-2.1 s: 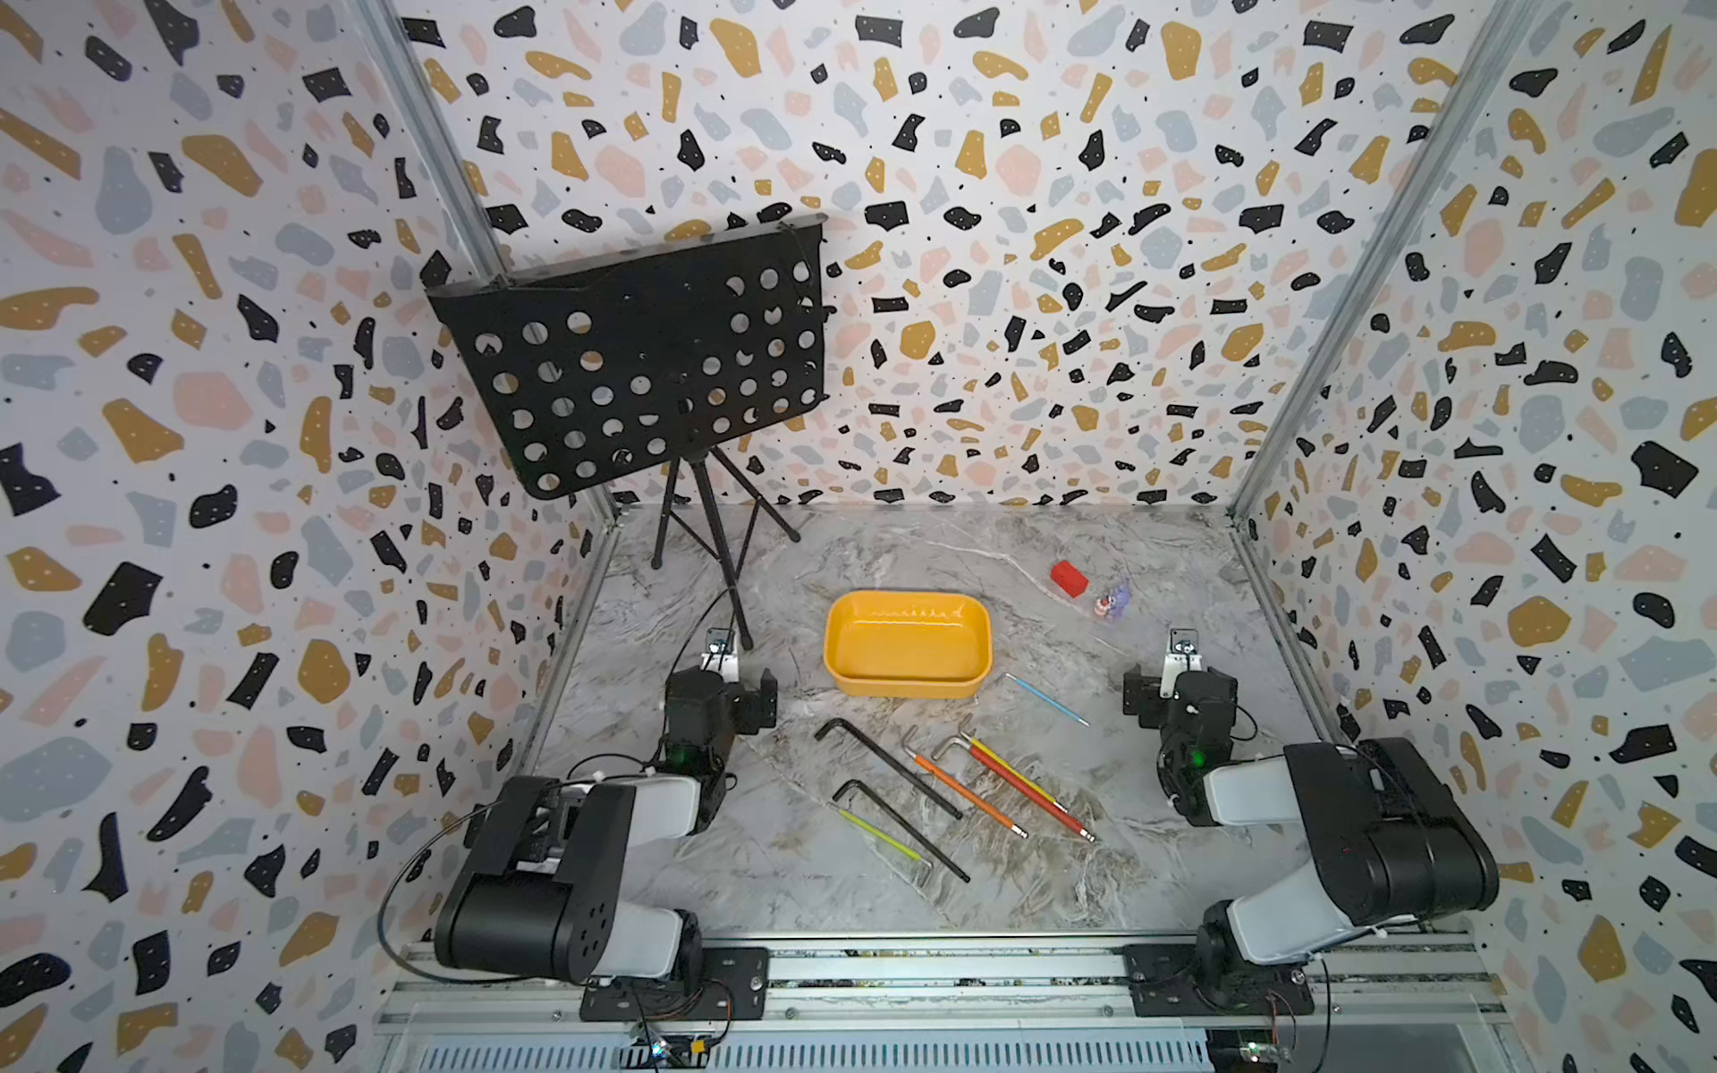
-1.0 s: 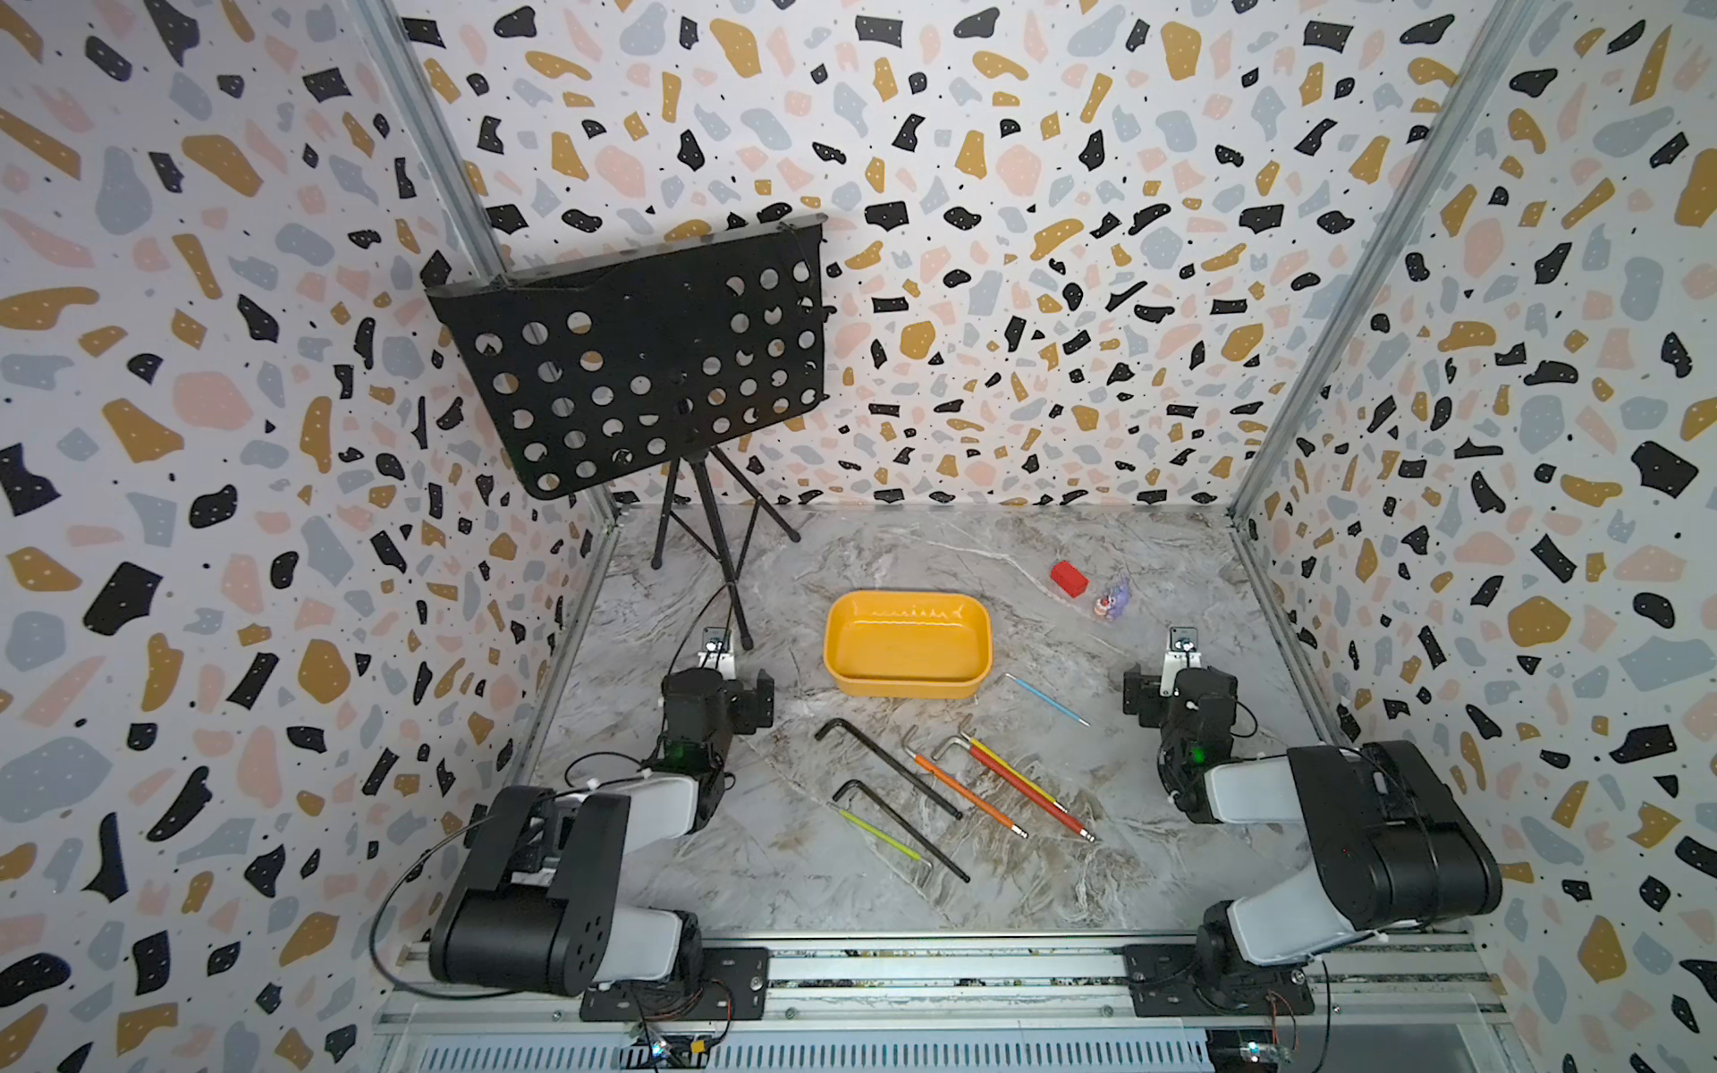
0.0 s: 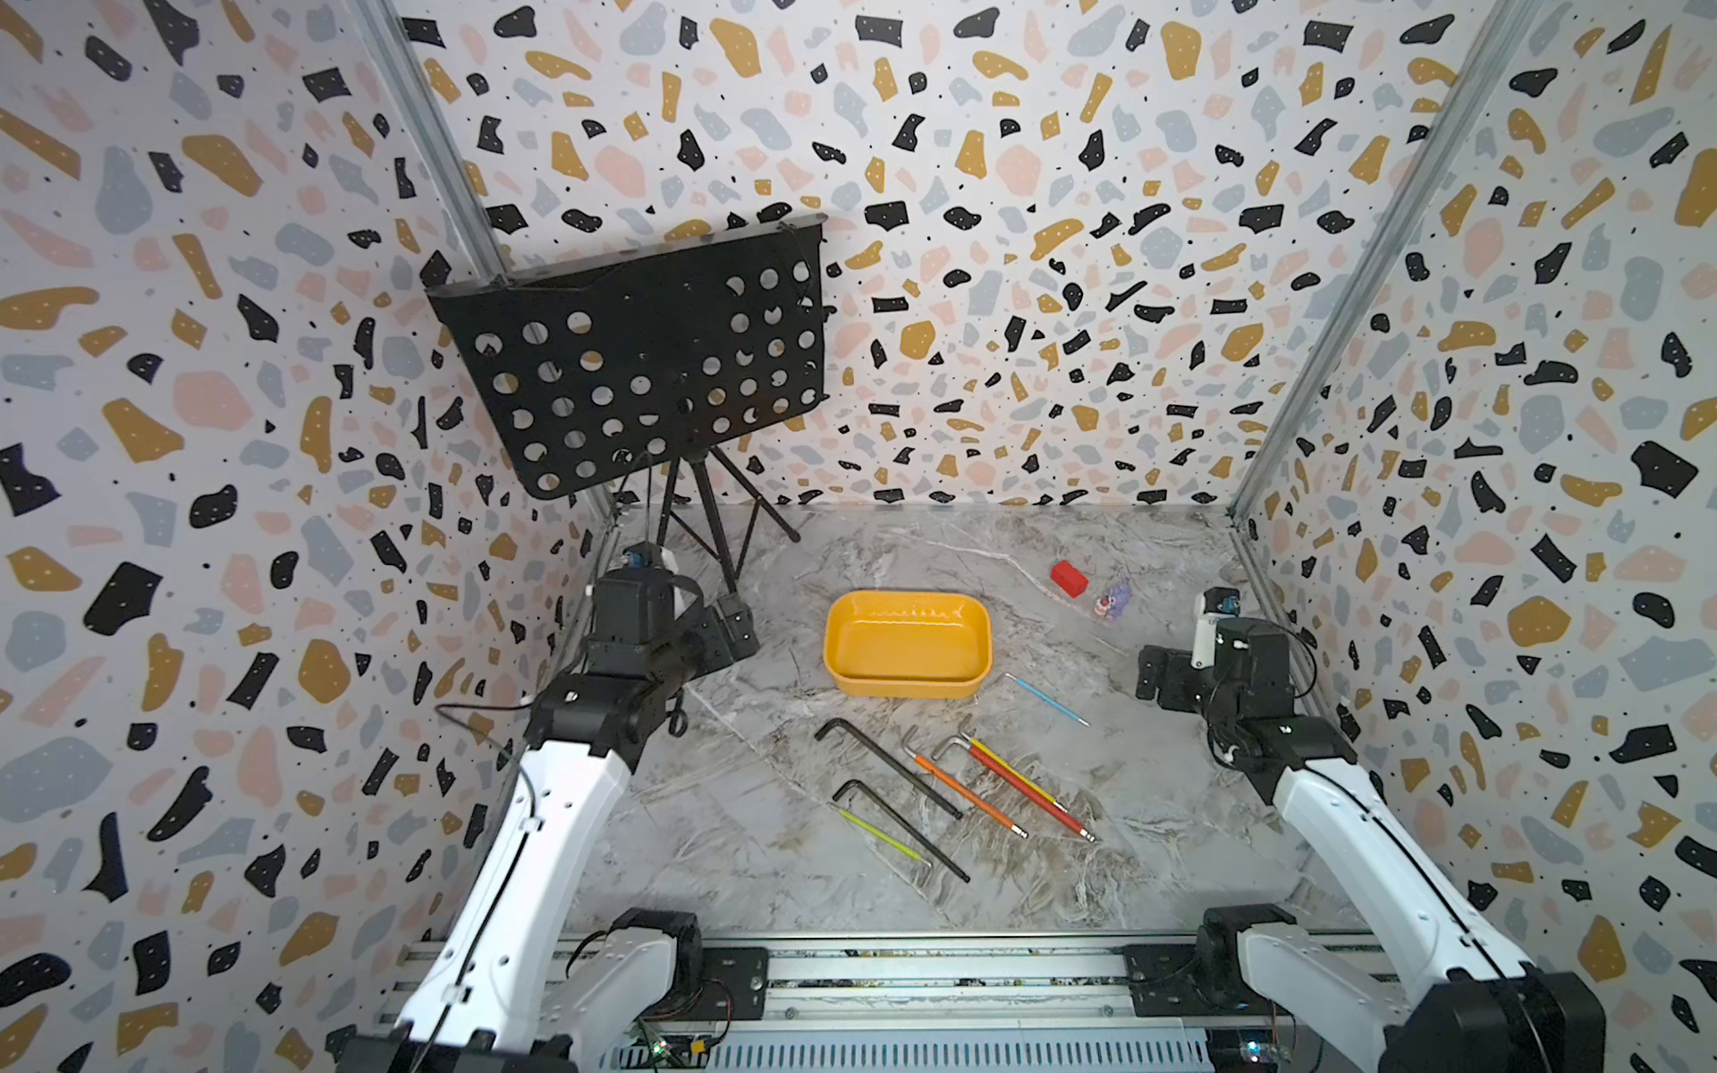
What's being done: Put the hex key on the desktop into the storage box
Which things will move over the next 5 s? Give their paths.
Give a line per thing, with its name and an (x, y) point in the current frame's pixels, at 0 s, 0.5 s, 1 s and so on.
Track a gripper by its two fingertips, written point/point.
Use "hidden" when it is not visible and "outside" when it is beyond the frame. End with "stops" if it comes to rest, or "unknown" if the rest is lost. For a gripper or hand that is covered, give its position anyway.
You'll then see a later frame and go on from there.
left gripper: (754, 646)/(743, 617) (779, 661)/(774, 635) (801, 674)/(803, 650) stops
right gripper: (1138, 689)/(1143, 660) (1115, 694)/(1119, 667) (1091, 700)/(1095, 676) (1064, 710)/(1072, 688) (1046, 719)/(1057, 695) stops

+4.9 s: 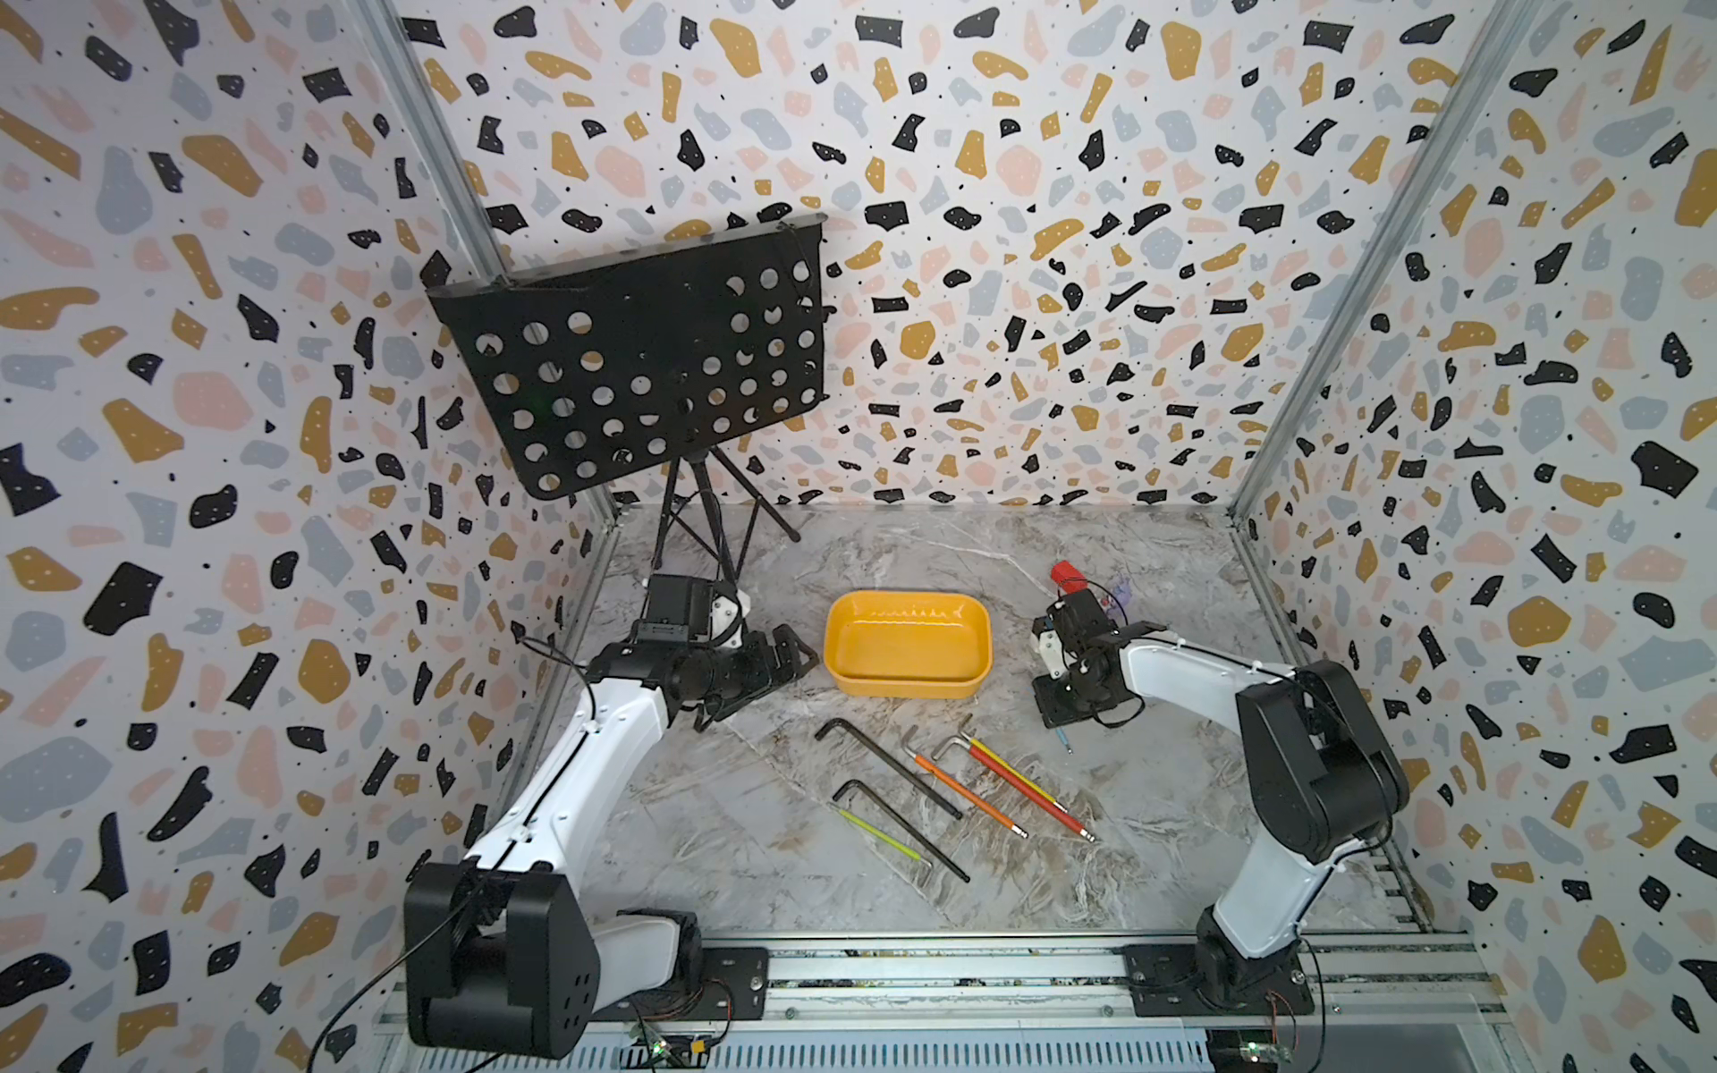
blue hex key: (1046, 703) (1042, 710) (1041, 714) (1041, 714) (1041, 714) (1041, 714) (1041, 714) (1049, 705) (1053, 674) (991, 614) (932, 611)
left gripper: (805, 673)/(813, 652) (805, 668)/(815, 644) (805, 664)/(817, 640) (805, 663)/(818, 638) (805, 663)/(818, 638) (805, 663)/(818, 638) (805, 663)/(818, 638) (805, 663)/(818, 638) (805, 659)/(819, 635) (810, 603)/(827, 579) (812, 587)/(834, 566)
right gripper: (1044, 714)/(1054, 705) (1057, 702)/(1066, 692) (1048, 709)/(1061, 700) (1037, 718)/(1054, 710) (1034, 721)/(1052, 713) (1035, 722)/(1047, 716) (1036, 722)/(1046, 716) (1044, 713)/(1055, 708) (1048, 680)/(1059, 675) (991, 624)/(1002, 616) (932, 619)/(940, 611)

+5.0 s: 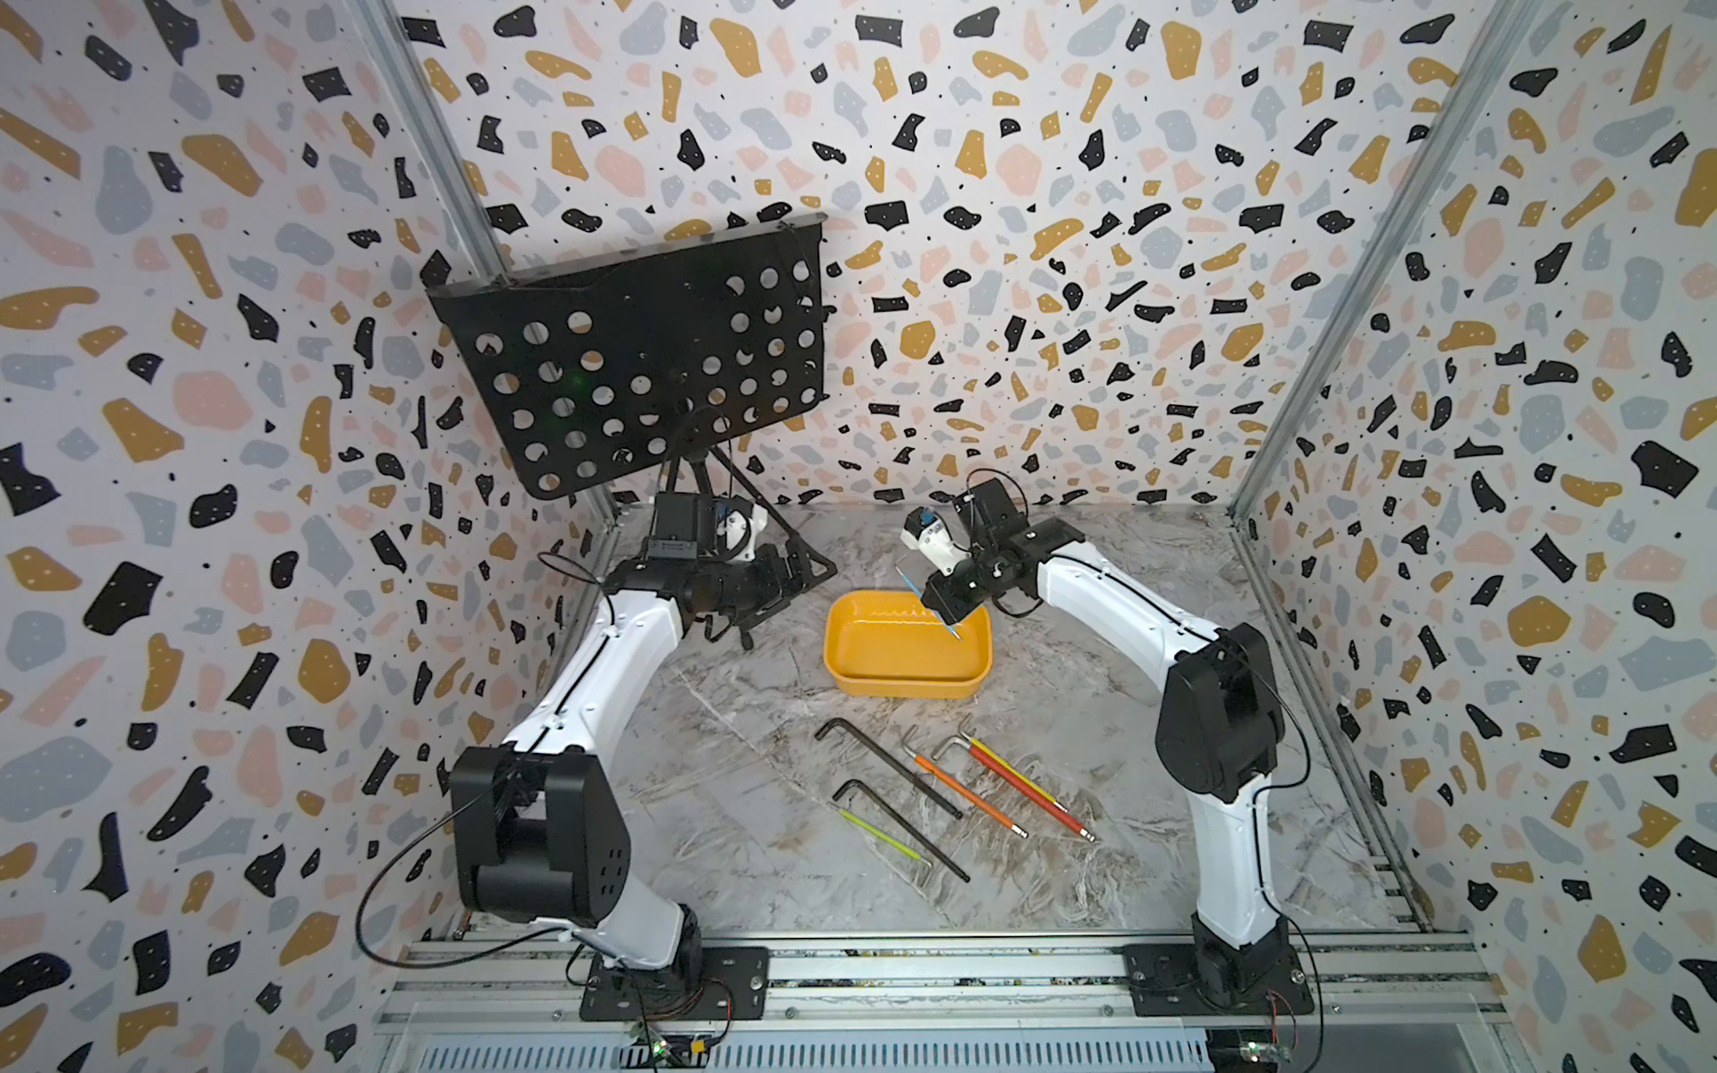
blue hex key: (934, 609) (906, 639) (904, 655) stops
left gripper: (813, 587)/(834, 566) (804, 585)/(824, 564) (802, 585)/(821, 563) (802, 587)/(821, 565) (802, 623)/(819, 598) (798, 675)/(812, 650) (797, 707)/(810, 685) stops
right gripper: (934, 617)/(942, 609) (906, 645)/(914, 636) (896, 652)/(915, 644) (921, 635)/(938, 623) (968, 684)/(984, 670) (1002, 736)/(1018, 723) (987, 768)/(1005, 755) (979, 780)/(998, 766) stops

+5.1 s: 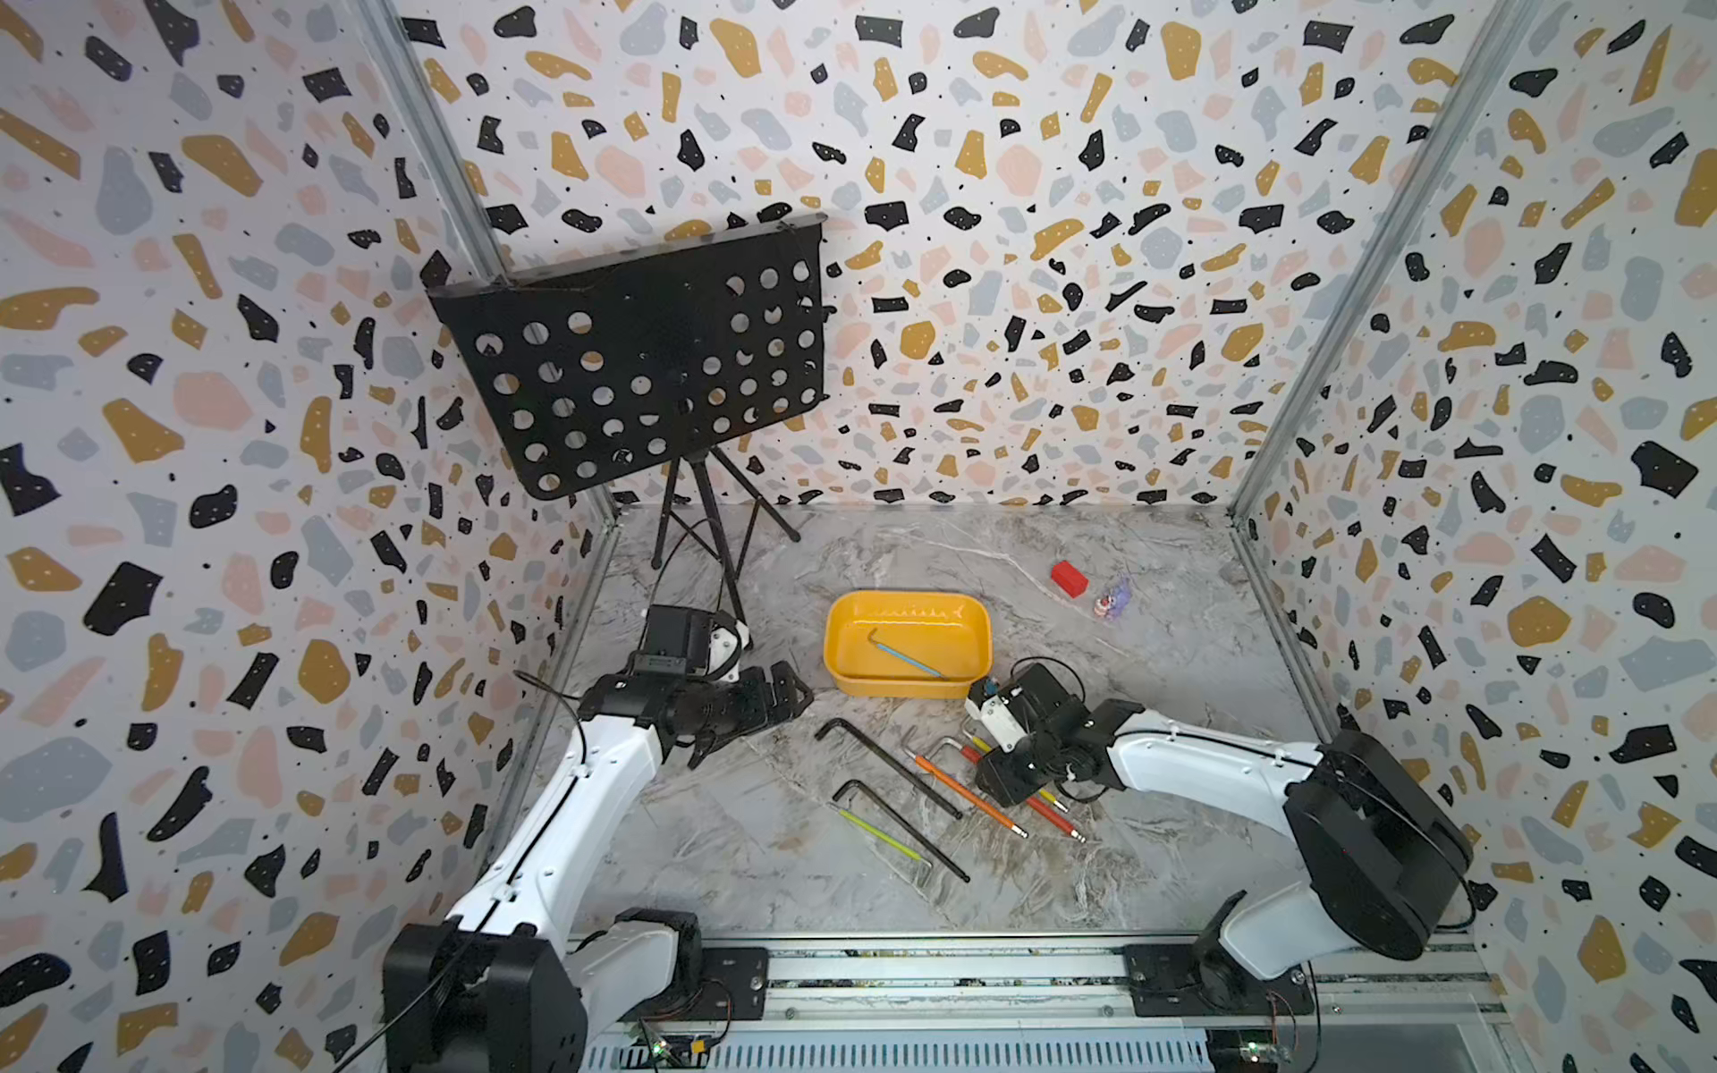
red hex key: (1011, 786) (1010, 786) (1006, 790) (1007, 786) (1015, 768) (1015, 746) (994, 708) (967, 668) (939, 632) (923, 618) (916, 627)
left gripper: (797, 714)/(810, 692) (797, 714)/(810, 692) (797, 714)/(810, 692) (799, 700)/(813, 677) (804, 671)/(820, 645) (816, 631)/(833, 604) (828, 599)/(847, 575) (820, 606)/(838, 582) (803, 602)/(819, 575) stops
right gripper: (987, 786)/(1003, 773) (986, 785)/(1001, 771) (987, 785)/(999, 774) (996, 780)/(1007, 772) (1009, 767)/(1020, 759) (1012, 748)/(1023, 740) (988, 705)/(999, 697) (958, 665)/(969, 657) (929, 630)/(939, 621) (912, 615)/(923, 607) (906, 623)/(916, 615)

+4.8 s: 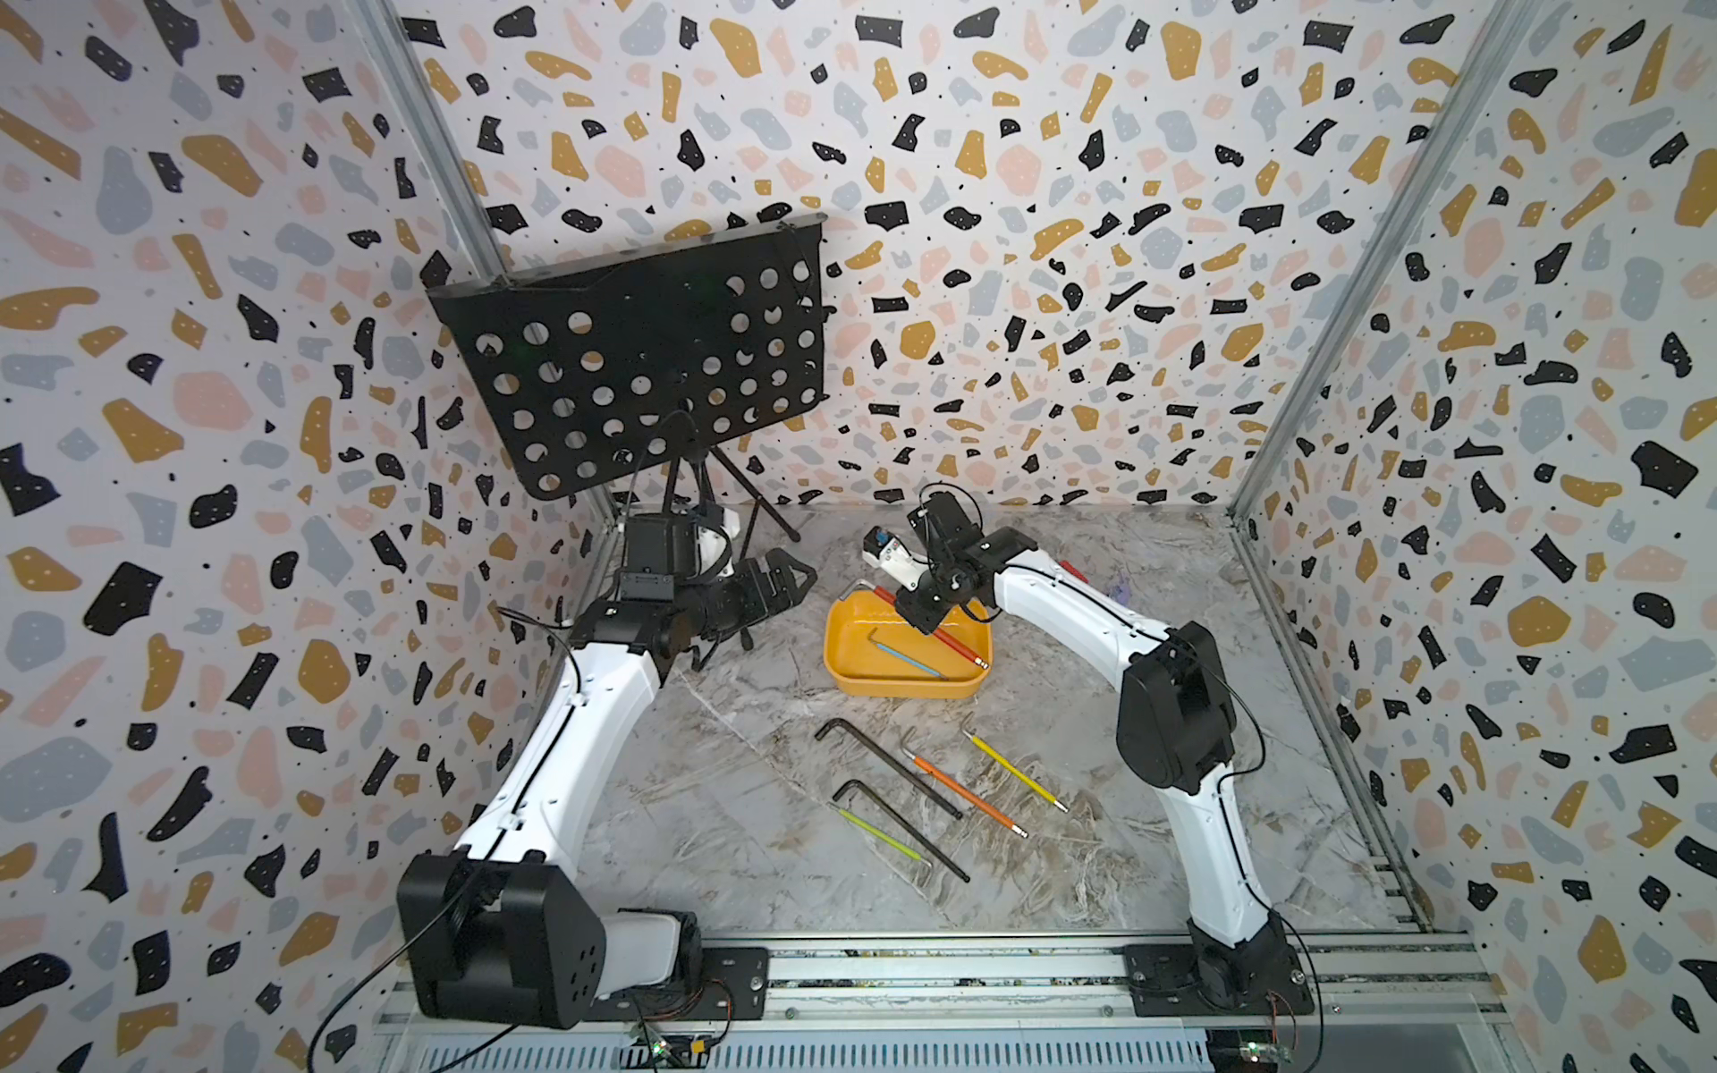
left gripper: (797, 598)/(813, 574) (797, 596)/(813, 571) (795, 596)/(813, 571) (799, 596)/(817, 571) (827, 612)/(848, 585) (837, 664)/(853, 630) (833, 672)/(849, 642) stops
right gripper: (909, 617)/(920, 609) (901, 630)/(912, 622) (897, 630)/(914, 618) (909, 627)/(928, 614) (941, 646)/(960, 632) (977, 727)/(996, 713) (984, 761)/(1002, 748) (985, 772)/(1003, 759) stops

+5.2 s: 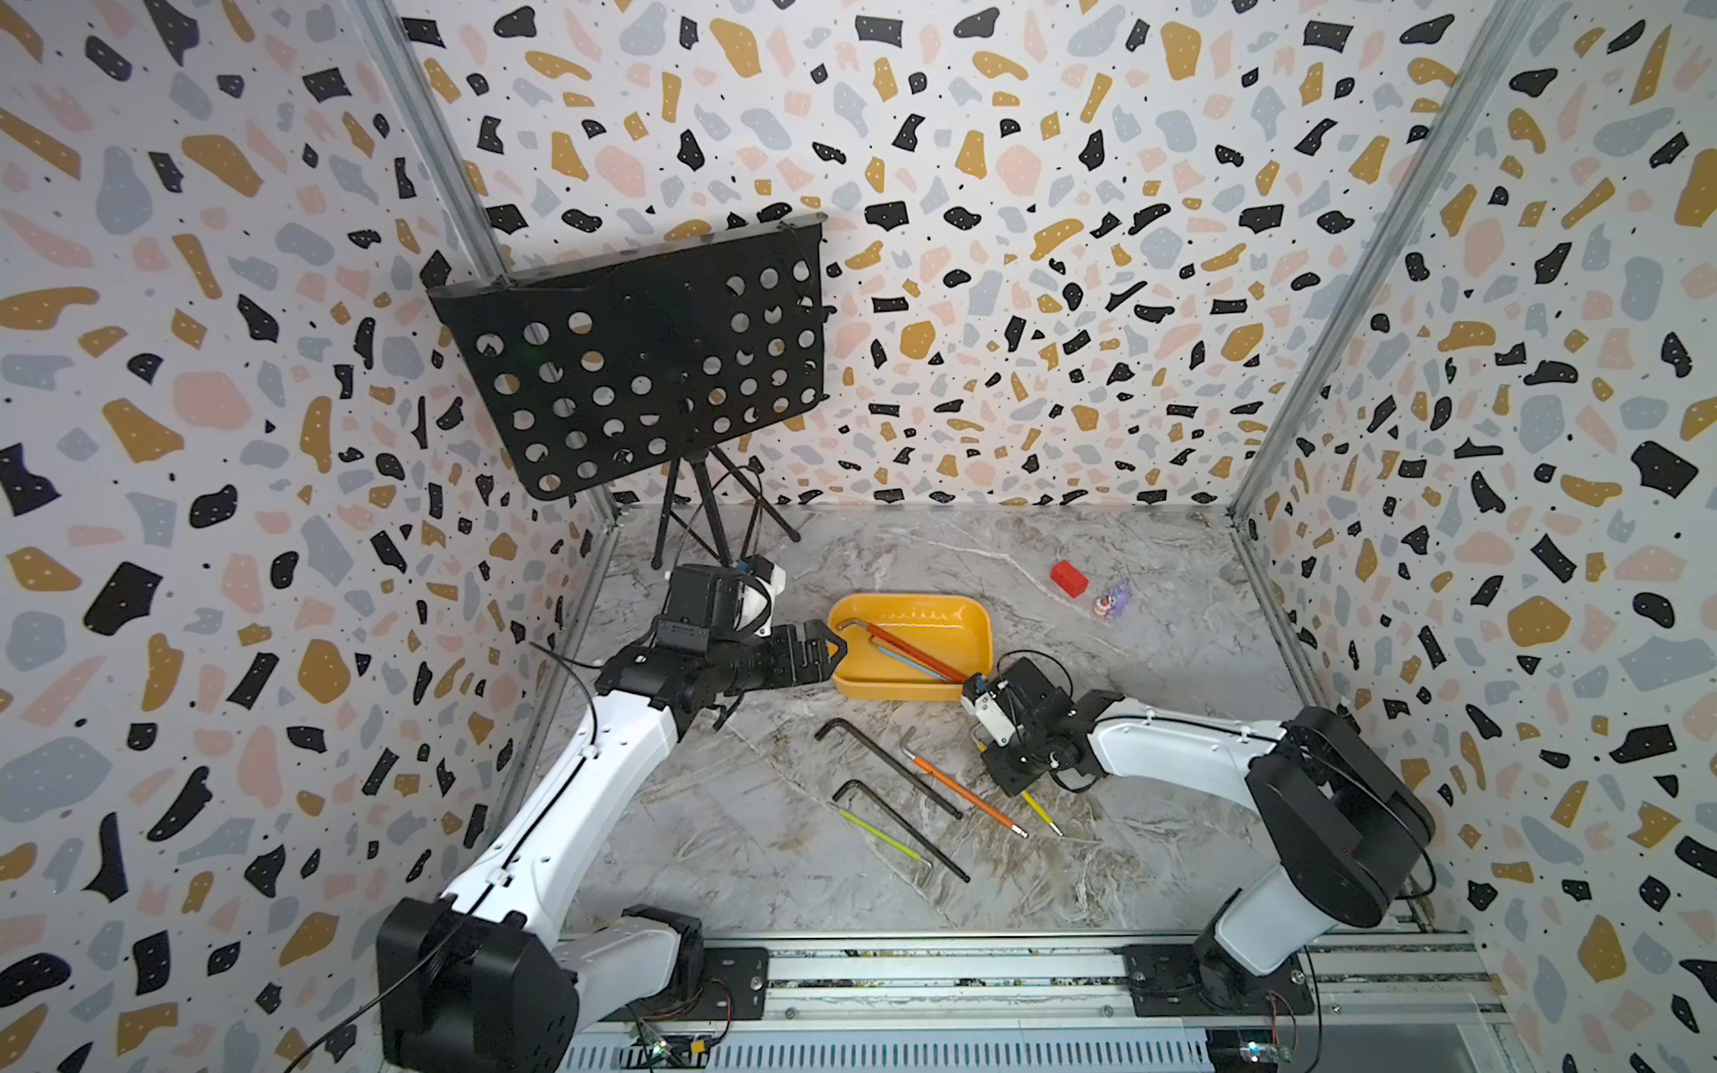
yellow hex key: (1011, 783) (1020, 766) (1022, 752) (1013, 718) (995, 669) (958, 637) (934, 624) (920, 633) (911, 642) (899, 655) (899, 665)
left gripper: (832, 673)/(848, 644) (832, 673)/(848, 644) (835, 675)/(851, 645) (843, 655)/(862, 628) (857, 619)/(878, 597) (841, 598)/(863, 579) stops
right gripper: (998, 773)/(1006, 765) (1012, 764)/(1020, 756) (1016, 752)/(1025, 744) (1010, 726)/(1018, 718) (992, 675)/(1000, 667) (949, 633)/(957, 625) (921, 614)/(929, 606) (912, 628)/(920, 620) stops

